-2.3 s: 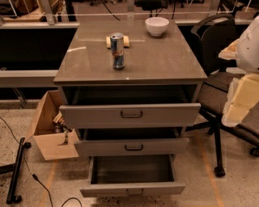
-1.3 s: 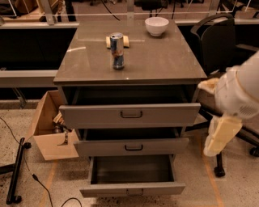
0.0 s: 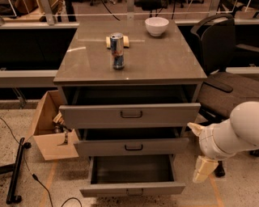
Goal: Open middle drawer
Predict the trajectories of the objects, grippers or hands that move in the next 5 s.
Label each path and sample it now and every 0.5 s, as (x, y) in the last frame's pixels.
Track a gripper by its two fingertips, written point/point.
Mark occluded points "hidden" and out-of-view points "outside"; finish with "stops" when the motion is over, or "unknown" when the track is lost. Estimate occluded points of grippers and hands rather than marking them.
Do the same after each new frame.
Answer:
robot gripper: (188, 124)/(196, 181) (182, 130)/(189, 183) (177, 135)/(181, 186) (172, 140)/(175, 188) (168, 144)/(171, 190) (156, 147)/(160, 189) (151, 144)/(156, 183) (155, 136)/(160, 175) (156, 134)/(161, 173) (154, 132)/(160, 168) (154, 132)/(159, 162)

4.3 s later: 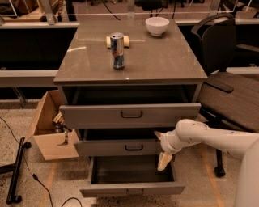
gray drawer with black handle: (132, 143) (132, 143) (132, 144) (132, 145) (132, 147) (132, 147) (132, 148) (132, 148) (132, 148) (132, 149) (132, 152)
robot gripper: (154, 132)/(160, 169) (154, 132)/(159, 164) (154, 135)/(158, 159) (155, 139)/(156, 154) (154, 142)/(157, 158) (153, 137)/(162, 169) (151, 137)/(164, 174) (151, 139)/(163, 175) (152, 143)/(162, 174) (153, 146)/(161, 172) (155, 152)/(160, 168)

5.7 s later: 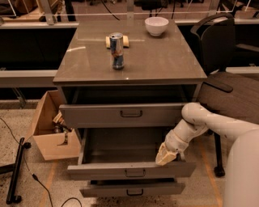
gray drawer with black handle: (132, 157) (132, 158) (132, 158) (132, 158) (132, 158) (132, 158) (132, 158) (132, 159) (132, 161) (132, 163) (133, 166)
robot gripper: (157, 161)/(158, 164) (157, 159)/(159, 163) (157, 157)/(158, 161) (155, 155)/(157, 158) (154, 154)/(155, 157) (151, 157)/(152, 159) (147, 159)/(148, 162) (146, 161)/(148, 164) (145, 163)/(147, 166) (144, 171)/(146, 174) (143, 179)/(145, 182)

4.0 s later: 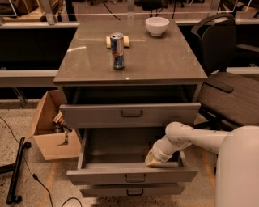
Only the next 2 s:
gray drawer with black handle: (132, 161) (132, 163) (133, 166) stops
robot gripper: (145, 163)/(147, 166) (144, 171)/(146, 174) (143, 179)/(145, 182) (145, 182)/(147, 186) (153, 177)/(156, 181)

